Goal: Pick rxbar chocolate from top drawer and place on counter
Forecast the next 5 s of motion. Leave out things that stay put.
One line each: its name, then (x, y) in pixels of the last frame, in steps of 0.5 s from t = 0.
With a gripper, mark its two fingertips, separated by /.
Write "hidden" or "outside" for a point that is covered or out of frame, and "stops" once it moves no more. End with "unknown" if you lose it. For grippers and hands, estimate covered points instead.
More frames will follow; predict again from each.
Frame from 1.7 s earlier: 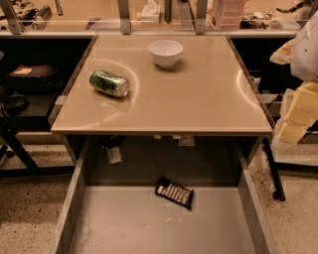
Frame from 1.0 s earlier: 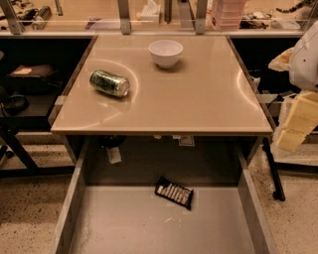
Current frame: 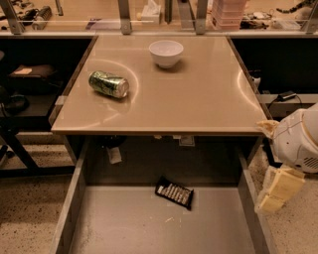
white gripper with yellow fingers: (256, 124)/(258, 212) (231, 159)/(234, 239) (213, 172)/(214, 246) (202, 173)/(202, 243) (201, 173)/(200, 243) (195, 172)/(190, 236) (189, 170)/(180, 230) (185, 171)/(170, 228) (180, 176)/(167, 219) (173, 185)/(167, 209) (171, 188)/(167, 206)

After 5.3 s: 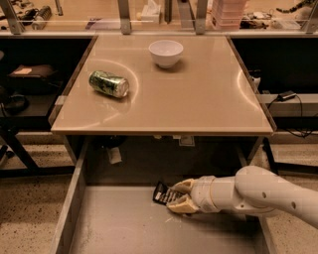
black chocolate RXBAR: (172, 198) (174, 193) (175, 189) (183, 171) (193, 146) (194, 128) (198, 110) (202, 92) (197, 82) (190, 84) (184, 88)
white gripper with yellow fingers: (171, 188)/(167, 205) (173, 183)/(168, 201) (174, 177)/(170, 197) (181, 160)/(177, 182) (191, 134)/(186, 157) (192, 115)/(187, 138) (197, 97)/(192, 120) (201, 80)/(196, 100) (197, 71)/(192, 90) (190, 74)/(185, 91) (185, 78)/(179, 95)

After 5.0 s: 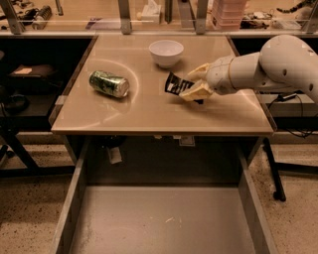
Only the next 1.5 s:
white gripper with yellow fingers: (185, 78)/(179, 95) (187, 81)/(182, 97) (188, 82)/(183, 98) (190, 75)/(183, 96)

